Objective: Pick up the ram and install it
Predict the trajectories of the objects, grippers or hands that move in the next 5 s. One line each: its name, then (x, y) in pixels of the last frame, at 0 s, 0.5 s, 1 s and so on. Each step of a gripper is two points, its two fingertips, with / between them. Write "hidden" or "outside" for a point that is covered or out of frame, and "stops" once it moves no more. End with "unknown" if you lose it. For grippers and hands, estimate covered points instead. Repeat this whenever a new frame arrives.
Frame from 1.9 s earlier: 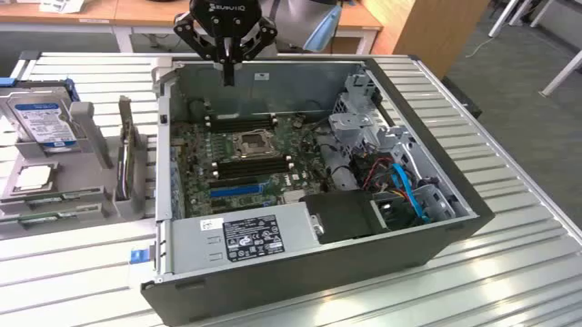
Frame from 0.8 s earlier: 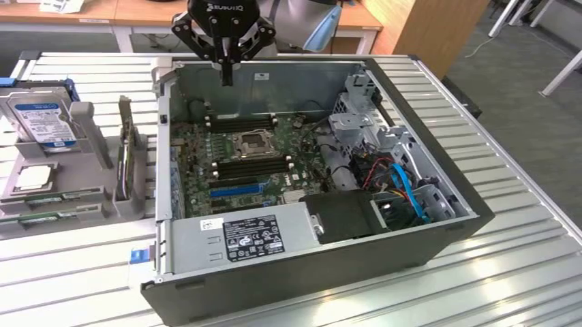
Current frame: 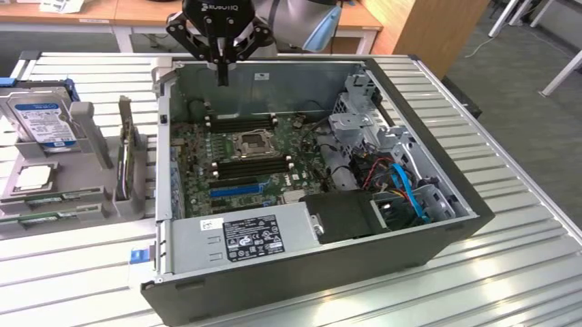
black Robotiq gripper: (221, 85)/(226, 85) (218, 85)/(223, 85) (214, 85)/(219, 85) (210, 85)/(216, 85) (205, 86)/(210, 86) (200, 86)/(205, 86) (195, 86)/(200, 86) (189, 86)/(195, 86) (184, 87)/(189, 86) (177, 87)/(183, 87) (170, 87)/(176, 87)

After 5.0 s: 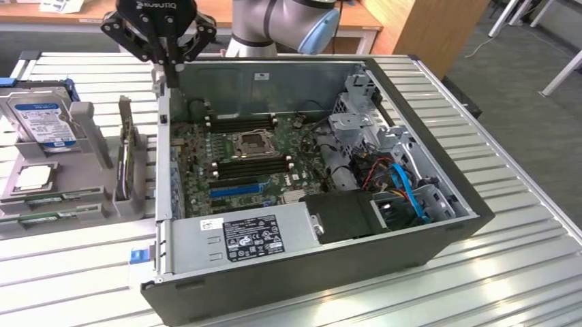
black Robotiq gripper: (170, 87)/(176, 87) (164, 88)/(170, 88) (157, 88)/(164, 88) (150, 88)/(156, 88) (142, 89)/(149, 89) (135, 89)/(142, 89) (129, 90)/(135, 89) (123, 90)/(129, 90) (116, 91)/(123, 90) (110, 91)/(117, 90) (103, 91)/(110, 91)

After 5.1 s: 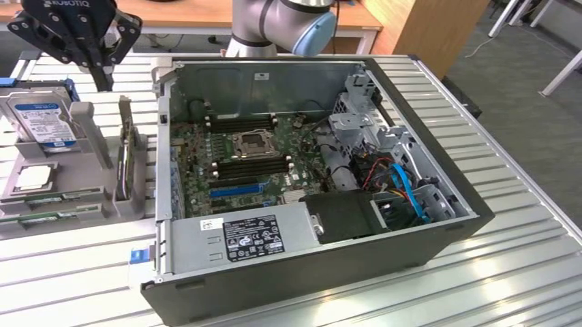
black Robotiq gripper: (102, 91)/(108, 91) (95, 91)/(102, 91) (89, 92)/(95, 92) (83, 92)/(89, 92) (77, 93)/(84, 92) (72, 93)/(78, 93) (66, 93)/(72, 93) (61, 94)/(67, 93) (55, 94)/(62, 94) (50, 94)/(57, 94) (45, 94)/(51, 94)

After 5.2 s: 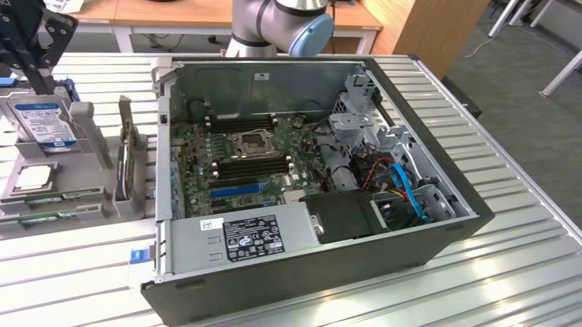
black Robotiq gripper: (43, 94)/(49, 94) (37, 95)/(44, 94) (32, 95)/(38, 95) (26, 96)/(32, 95) (19, 96)/(25, 95) (12, 96)/(18, 96) (7, 97)/(14, 96) (5, 97)/(11, 96) stops

